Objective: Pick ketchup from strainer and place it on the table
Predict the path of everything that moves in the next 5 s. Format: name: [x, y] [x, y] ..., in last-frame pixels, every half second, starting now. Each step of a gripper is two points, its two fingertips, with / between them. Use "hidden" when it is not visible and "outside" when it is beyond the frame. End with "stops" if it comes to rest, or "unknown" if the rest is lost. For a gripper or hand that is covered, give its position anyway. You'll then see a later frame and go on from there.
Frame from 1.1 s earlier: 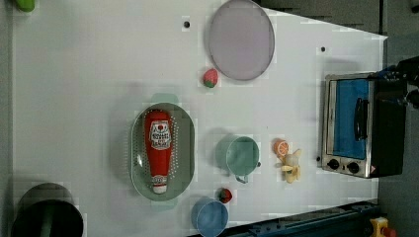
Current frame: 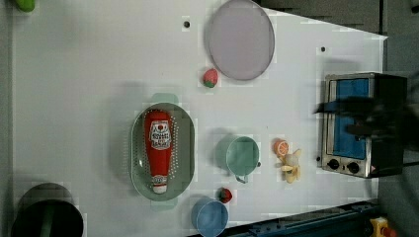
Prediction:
red ketchup bottle: [158, 148] [158, 148] [158, 148] [158, 148] [158, 148] [159, 148] [164, 150] [184, 152] [219, 145] [271, 130] [323, 115]
black robot gripper: [315, 111]/[347, 129] [224, 146]/[256, 153] [170, 163]/[198, 166] [156, 157]/[183, 159] [150, 150]/[175, 151] [146, 147]/[170, 148] [154, 147]/[171, 149] [171, 148]/[190, 150] [204, 140]/[225, 143] [257, 124]/[279, 126] [311, 108]/[332, 110]

